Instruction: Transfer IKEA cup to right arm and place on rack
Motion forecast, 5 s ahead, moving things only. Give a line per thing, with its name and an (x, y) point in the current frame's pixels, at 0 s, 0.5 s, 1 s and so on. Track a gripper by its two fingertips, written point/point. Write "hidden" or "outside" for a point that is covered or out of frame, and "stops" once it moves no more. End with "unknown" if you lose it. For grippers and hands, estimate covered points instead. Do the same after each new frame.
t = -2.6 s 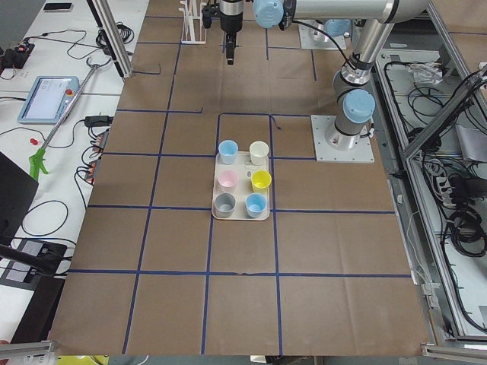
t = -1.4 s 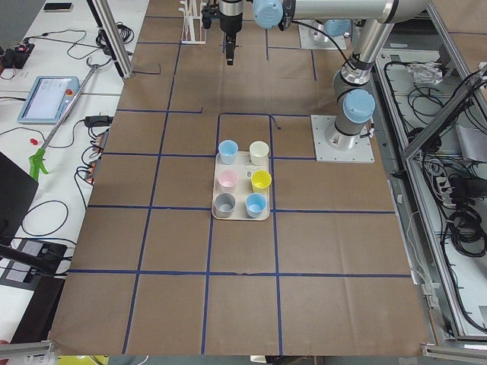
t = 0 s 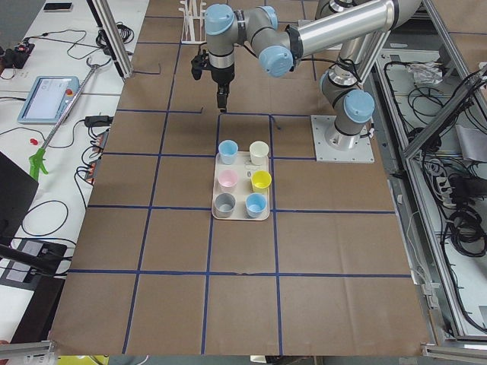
light blue cup: (228, 152) (228, 152) (228, 152) (228, 152) (228, 152) (228, 152) (229, 154) (231, 155) (224, 137) (216, 116) (203, 100)
robot's left gripper: (224, 111)/(227, 94) (225, 128)/(227, 111) (227, 141)/(228, 124) (228, 148)/(230, 131) (230, 150)/(231, 134) (230, 150)/(232, 136) (231, 147)/(231, 144) (233, 148)/(233, 148) (225, 130)/(225, 129) (218, 107)/(218, 106) (206, 92)/(206, 91)
robot's right gripper: (252, 1)/outside (252, 2)/outside (252, 2)/outside (252, 3)/outside (252, 3)/outside (252, 3)/outside (252, 2)/outside (252, 3)/outside (247, 6)/outside (235, 11)/(238, 8) (228, 7)/(233, 13)

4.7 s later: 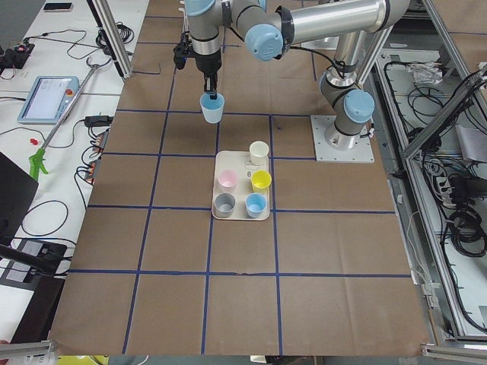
light blue cup: (212, 107) (197, 95) (188, 76) (190, 58) (199, 49) (207, 40) stops
robot's left gripper: (214, 99)/(214, 99) (199, 89)/(199, 88) (191, 72)/(192, 71) (201, 46)/(201, 46) (218, 31)/(218, 31) (217, 36)/(217, 36) (214, 35)/(215, 35) stops
robot's right gripper: (231, 10)/(235, 11) (226, 3)/(232, 12) outside/(232, 11) outside/(228, 9) outside/(225, 9) outside/(222, 6) outside/(222, 10) (216, 5)/(222, 20) (210, 12)/(217, 27) (206, 19)/(213, 33) (206, 26)/(215, 40)

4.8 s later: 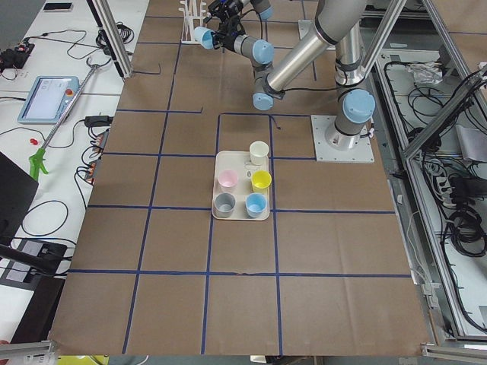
light blue cup: (205, 37) (205, 37) (205, 37) (205, 37) (205, 37) (205, 37) (205, 37) (205, 36) (205, 35) (199, 26) (195, 21)
robot's left gripper: (212, 34)/(213, 34) (212, 34)/(213, 34) (212, 34)/(213, 33) (212, 34)/(213, 33) (212, 34)/(213, 33) (213, 33)/(213, 33) (213, 33)/(213, 33) (210, 34)/(214, 31) (207, 39)/(220, 28) (201, 45)/(213, 31) (198, 60)/(205, 42)
robot's right gripper: (206, 24)/(214, 38) (205, 27)/(214, 41) (200, 28)/(210, 43) (198, 31)/(208, 45) (198, 31)/(208, 45) (198, 31)/(207, 45) (197, 33)/(205, 43) (197, 32)/(204, 43) (197, 31)/(204, 42) (191, 23)/(198, 34) (186, 14)/(192, 25)

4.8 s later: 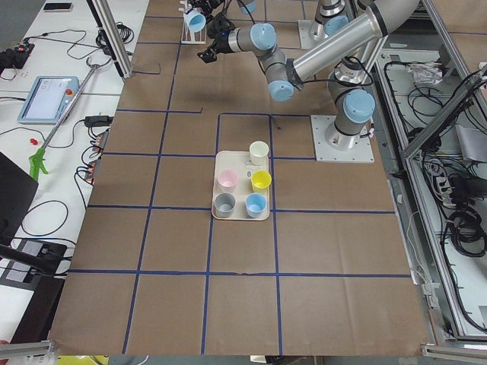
light blue cup: (195, 21) hidden hidden hidden hidden hidden (178, 1) (179, 5) (181, 9) (182, 14) (183, 17)
robot's left gripper: (199, 55)/(209, 37) (198, 66)/(202, 46) (213, 70)/(214, 53) (229, 66)/(229, 51) (233, 67)/(233, 52) (235, 81)/(236, 65) (248, 112)/(249, 95) (258, 126)/(259, 108) (262, 132)/(262, 115) (260, 142)/(260, 125) (260, 151)/(260, 134)
robot's right gripper: (187, 16)/(194, 27) (184, 11)/(188, 19) outside outside outside outside outside (175, 0)/outside (176, 5)/outside (176, 3)/outside outside

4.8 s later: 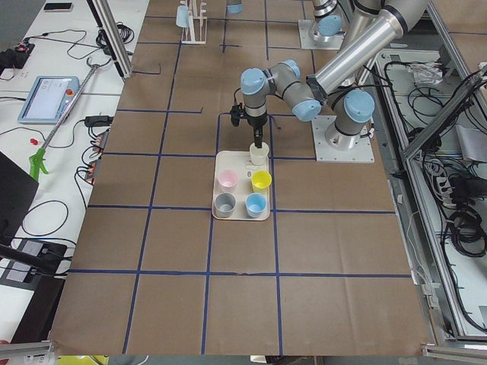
cream cup: (259, 153) (259, 153) (259, 154) (259, 155) (239, 136) (216, 114) (193, 92) (190, 78) (194, 66) (197, 55) (203, 48)
robot's left gripper: (260, 147)/(260, 131) (261, 154)/(261, 138) (261, 153)/(261, 142) (261, 149)/(261, 148) (251, 133)/(251, 133) (228, 106)/(228, 105) (198, 87)/(198, 86) (186, 74)/(186, 73) (188, 59)/(188, 58) (200, 52)/(201, 51) (215, 43)/(216, 43)
robot's right gripper: outside outside outside outside outside outside/(187, 1) outside/(188, 3) outside/(189, 5) outside/(189, 6) outside/(191, 9) outside/(194, 15)

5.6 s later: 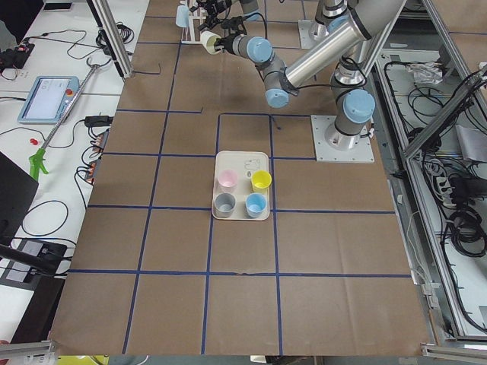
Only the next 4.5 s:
robot's left gripper: (218, 41)/(219, 41) (216, 44)/(217, 44) (215, 45)/(216, 45) (215, 45)/(215, 45) (215, 45)/(215, 44) (215, 44)/(216, 44) (215, 44)/(216, 44) (215, 44)/(216, 44) (213, 44)/(216, 42) (207, 46)/(220, 39)
robot's right gripper: (192, 13)/(199, 30) (197, 23)/(206, 38) (200, 27)/(210, 43) (202, 31)/(212, 46) (202, 34)/(212, 50) (200, 36)/(211, 52) (200, 39)/(210, 55) stops

